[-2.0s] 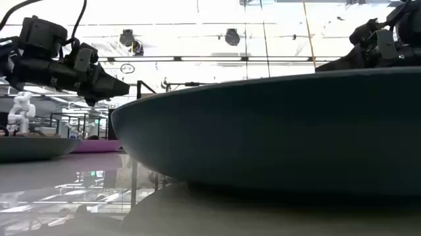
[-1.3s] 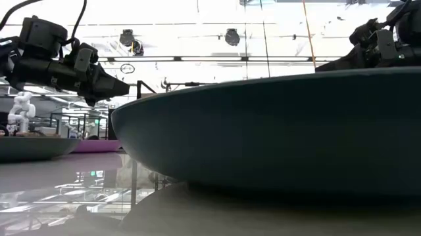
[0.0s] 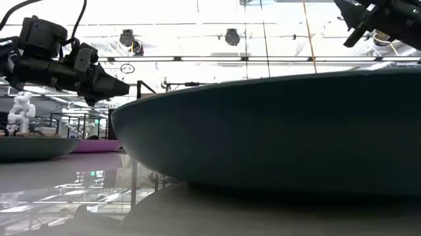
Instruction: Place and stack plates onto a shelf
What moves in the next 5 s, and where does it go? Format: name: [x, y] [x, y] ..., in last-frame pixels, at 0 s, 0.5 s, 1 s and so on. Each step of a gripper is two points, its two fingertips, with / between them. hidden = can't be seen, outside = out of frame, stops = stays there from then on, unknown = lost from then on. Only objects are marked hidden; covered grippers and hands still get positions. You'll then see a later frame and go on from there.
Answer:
tan plate: hidden hidden hidden hidden hidden hidden hidden hidden [249, 72] [247, 86] [249, 87]
robot's right gripper: outside/[328, 5] [306, 20]/[305, 26] [304, 70]/[305, 72] [326, 115]/[327, 114] [330, 137]/[334, 132] [334, 140]/[335, 138] [329, 113]/[329, 113] [279, 34]/[279, 34] [247, 72]/[247, 72] [246, 79]/[247, 79] [255, 25]/[255, 26]

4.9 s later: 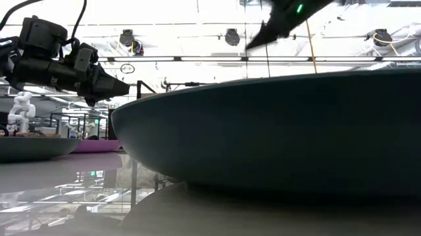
purple plate: [93, 146] [93, 146] [93, 146] [93, 146] [93, 146] [93, 146] [91, 146] [86, 83] [155, 66] [223, 49] [246, 62]
robot's left gripper: [129, 91]/[130, 87] [129, 91]/[130, 87] [131, 82]/[131, 76] [135, 63]/[135, 59] [79, 120]/[79, 120] [88, 141]/[90, 144] [83, 151]/[84, 152] [104, 80]/[104, 81] [194, 8]/[194, 8] [229, 37]/[229, 37] [242, 65]/[242, 65]
robot's right gripper: [249, 45]/[250, 45] outside outside stops

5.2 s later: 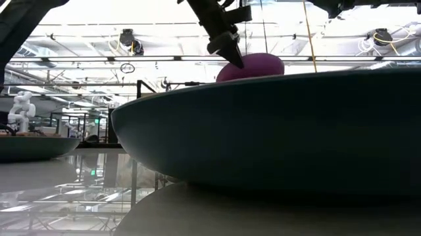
purple plate: [250, 71] [250, 72] [250, 78] [249, 84] stops
robot's left gripper: [242, 65]/[242, 66] [241, 65]/[241, 66] [233, 47]/[234, 54] outside [180, 1]/outside [172, 19]/[176, 9] [171, 20]/[175, 10] stops
robot's right gripper: outside outside outside [299, 6]/[298, 9] [294, 24]/[294, 26] [303, 39]/[301, 44] [338, 107]/[338, 111] [345, 125]/[345, 127] [347, 127]/[339, 127] [348, 149]/[340, 148] [332, 134]/[332, 134]

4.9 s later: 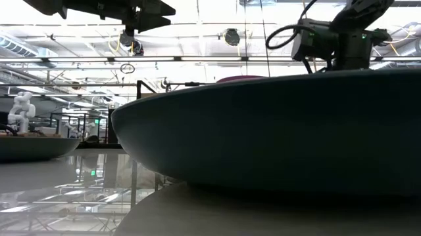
pink plate: hidden [263, 46] [261, 53] [257, 65] [253, 77] [251, 82] stops
grey plate: [20, 148] [20, 148] [20, 148] [20, 148] [20, 148] [20, 148] [20, 148] [20, 148] [47, 129] [135, 58] [176, 56]
robot's left gripper: [171, 21]/[175, 12] [171, 22]/[175, 13] [171, 21]/[175, 12] [171, 25]/[175, 16] [168, 42]/[172, 34] [107, 99]/[104, 97] [87, 126]/[72, 122] [76, 151]/[56, 147] [72, 133]/[71, 133] [155, 50]/[155, 50] [200, 48]/[200, 48]
robot's right gripper: [334, 140]/[334, 140] [291, 65]/[291, 65] [269, 39]/[269, 39] [269, 80]/[269, 80] [269, 60]/[272, 62] [277, 3]/[277, 8] [272, 6]/[271, 11] [272, 6]/[271, 11] [272, 6]/[271, 11] [274, 21]/[272, 25] [285, 18]/[282, 23]

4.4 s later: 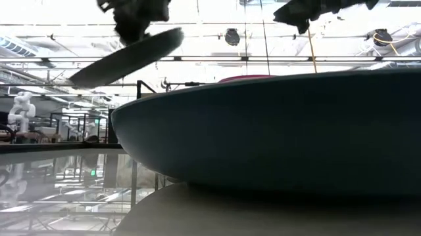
grey plate: [126, 59] [168, 56] [210, 54] [251, 51] [250, 67] [250, 75] stops
robot's left gripper: [143, 63]/[143, 62] [191, 44]/[191, 44] [220, 57]/[220, 57] [230, 59]/[231, 59] [233, 69]/[235, 64] [226, 67]/[230, 61] [220, 69]/[224, 64] [205, 54]/[209, 50] [188, 25]/[191, 20] [157, 28]/[159, 19] [158, 28]/[158, 18]
robot's right gripper: [274, 14]/[273, 19] [281, 22]/[278, 27] [300, 1]/[296, 7] [301, 2]/[296, 8] [301, 4]/[296, 10] [301, 5]/[296, 11] [298, 8]/[295, 14] [294, 27]/[293, 31] [299, 49]/[298, 52] [297, 42]/[295, 46] [365, 64]/[353, 73]

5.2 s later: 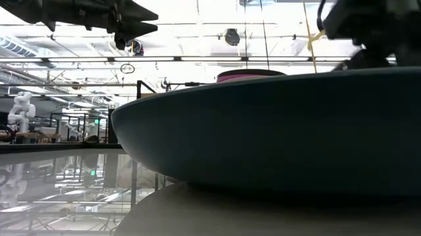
teal plate: hidden hidden hidden hidden hidden [356, 39] [259, 44] [182, 53] [182, 78] [181, 85] [181, 87]
robot's left gripper: [158, 27]/[158, 17] [158, 26]/[158, 15] [158, 27]/[158, 17] [158, 28]/[158, 17] [165, 39]/[166, 29] [161, 27]/[161, 18] [147, 7]/outside [143, 16]/[143, 7] [143, 18]/[143, 8] [143, 22]/[143, 12] [145, 43]/[145, 35]
robot's right gripper: [403, 89]/[387, 97] outside outside outside outside [302, 36]/[302, 36] [222, 13]/[222, 13] [202, 64]/[202, 64] [206, 82]/[206, 82] [208, 86]/[209, 86] [211, 41]/[212, 43]

